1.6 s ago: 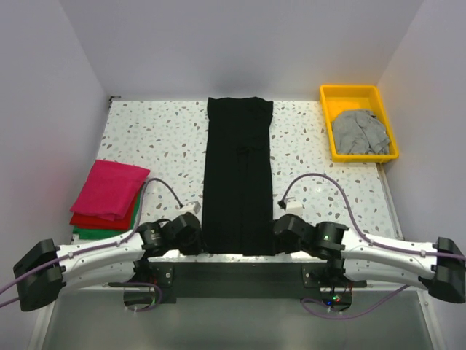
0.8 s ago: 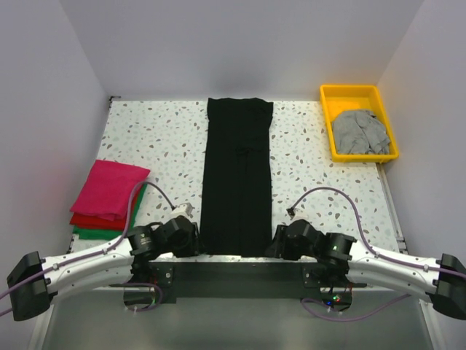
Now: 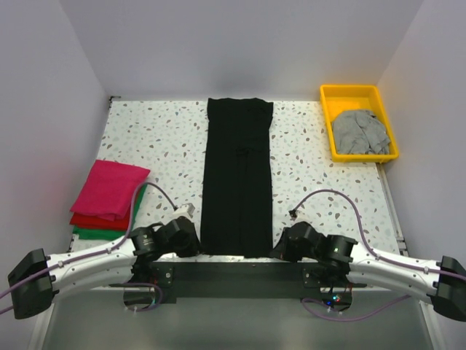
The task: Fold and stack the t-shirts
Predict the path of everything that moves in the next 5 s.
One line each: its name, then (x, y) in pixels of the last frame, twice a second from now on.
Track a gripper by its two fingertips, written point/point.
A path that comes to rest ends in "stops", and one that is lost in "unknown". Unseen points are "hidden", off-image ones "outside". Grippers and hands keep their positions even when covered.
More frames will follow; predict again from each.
black t-shirt: (237, 178) (238, 176) (239, 167) (239, 153) (238, 148) (237, 144) (237, 144) (237, 144) (239, 146) (242, 173) (243, 189)
robot's left gripper: (203, 251)/(203, 251) (203, 253)/(203, 253) (213, 212)/(213, 212) (215, 159)/(215, 159) (210, 148)/(210, 148) (203, 143)/(215, 138) (214, 133)/(215, 132) (217, 143)/(218, 142) (215, 146)/(215, 146) (217, 175)/(217, 175) (208, 200)/(208, 200)
robot's right gripper: (271, 255)/(272, 255) (275, 253)/(276, 253) (274, 208)/(274, 208) (268, 162)/(268, 162) (270, 150)/(271, 150) (267, 141)/(276, 144) (261, 142)/(268, 143) (257, 140)/(262, 141) (259, 145)/(264, 146) (264, 172)/(269, 173) (268, 199)/(275, 200)

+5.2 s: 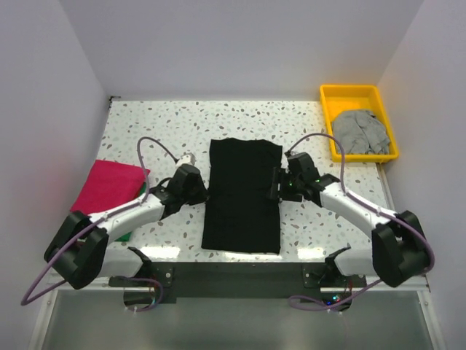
black t-shirt: (243, 196) (243, 196) (243, 196) (243, 196) (243, 196) (243, 196) (243, 196) (243, 196) (238, 204) (240, 201) (241, 192)
robot's left gripper: (204, 195)/(208, 194) (197, 217)/(205, 216) (200, 231)/(206, 230) (212, 248)/(216, 248) (207, 246)/(213, 245) (196, 246)/(206, 244) (200, 246)/(206, 245) (206, 246)/(206, 246) (210, 259)/(210, 259) (217, 244)/(217, 244) (220, 213)/(220, 213)
robot's right gripper: (267, 196)/(282, 197) (275, 223)/(289, 226) (276, 238)/(284, 241) (271, 248)/(277, 251) (276, 253)/(282, 256) (275, 252)/(282, 255) (274, 250)/(279, 253) (275, 251)/(275, 251) (277, 252)/(277, 252) (281, 252)/(281, 252) (270, 217)/(270, 217)

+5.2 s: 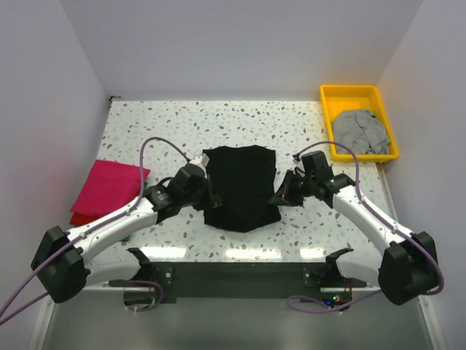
black t-shirt: (240, 188) (238, 167) (238, 149) (241, 170) (244, 191) (247, 212) (247, 202) (247, 192) (249, 187) (251, 172) (252, 172)
robot's left gripper: (221, 202)/(221, 202) (219, 158)/(219, 158) (218, 126)/(218, 126) (221, 140)/(221, 140) (218, 192)/(218, 192) (208, 205)/(208, 205) (208, 190)/(208, 190) (207, 180)/(207, 180) (214, 166)/(214, 166) (223, 137)/(223, 137) (222, 137)/(232, 132)
robot's right gripper: (270, 203)/(270, 203) (262, 161)/(262, 161) (263, 135)/(263, 135) (260, 142)/(260, 142) (269, 184)/(269, 184) (279, 204)/(279, 204) (284, 192)/(284, 192) (288, 187)/(288, 187) (289, 178)/(289, 178) (289, 155)/(289, 155) (288, 158)/(294, 162)

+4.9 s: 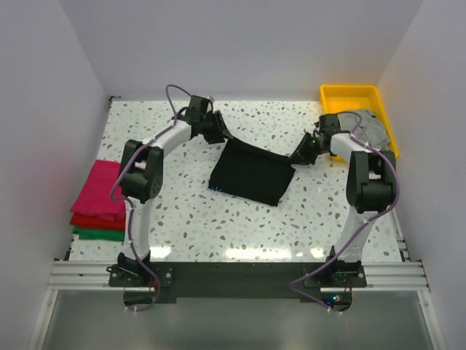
black t-shirt: (252, 172) (252, 172) (252, 171) (252, 171) (251, 172) (247, 179) (242, 192) stops
robot's left gripper: (225, 140)/(232, 137) (210, 147)/(223, 141) (209, 176)/(222, 172) (210, 175)/(219, 173) (215, 180)/(215, 180) (208, 191)/(208, 191) (200, 206)/(206, 205) (206, 189)/(216, 187) (215, 209)/(223, 208) stops
robot's right gripper: (289, 160)/(291, 162) (287, 157)/(296, 163) (275, 189)/(286, 193) (275, 195)/(281, 197) (278, 198)/(278, 198) (283, 200)/(283, 200) (283, 217)/(288, 218) (274, 226)/(279, 226) (269, 223)/(274, 224) (273, 222)/(273, 222) (279, 221)/(279, 221)

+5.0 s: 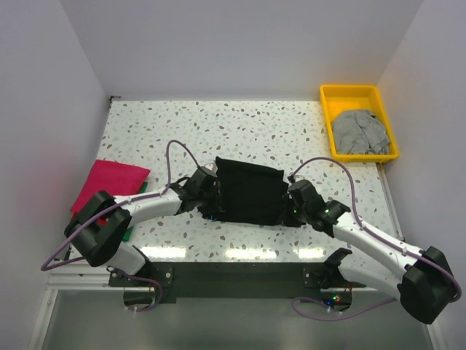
black t-shirt: (246, 192) (246, 195) (244, 195) (243, 198) (238, 199) stops
robot's left gripper: (217, 209)/(223, 209) (216, 209)/(225, 208) (224, 170)/(233, 168) (215, 174)/(224, 172) (205, 190)/(215, 187) (202, 182)/(212, 179) (207, 202)/(217, 200) (205, 202)/(219, 199) (190, 187)/(209, 181) (195, 197)/(213, 192) (199, 194)/(216, 190)
robot's right gripper: (279, 220)/(279, 220) (282, 222)/(288, 223) (257, 199)/(262, 199) (259, 213)/(265, 213) (251, 208)/(257, 207) (249, 186)/(256, 186) (264, 172)/(268, 173) (261, 161)/(271, 163) (272, 180)/(285, 182) (267, 194)/(277, 195) (270, 198)/(271, 199)

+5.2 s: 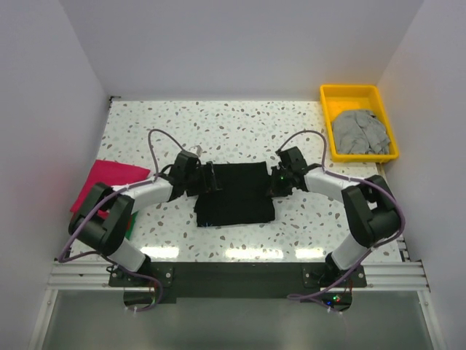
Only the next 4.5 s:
black t-shirt: (235, 195) (225, 188) (209, 181) (180, 154) (146, 151) (131, 150) (121, 147) (118, 164) (116, 195) (116, 197)
robot's left gripper: (204, 193)/(221, 189) (214, 190)/(214, 190) (186, 179)/(187, 178) (156, 150)/(158, 149) (125, 144)/(126, 142) (113, 139)/(114, 137) (104, 135)/(105, 134) (98, 152)/(99, 151) (80, 205)/(93, 179) (97, 186)/(114, 163)
robot's right gripper: (267, 195)/(268, 196) (263, 191)/(269, 192) (267, 182)/(279, 183) (269, 183)/(281, 184) (269, 183)/(281, 185) (269, 183)/(281, 185) (270, 184)/(282, 185) (272, 191)/(284, 192) (274, 201)/(288, 202) (273, 201)/(290, 202)

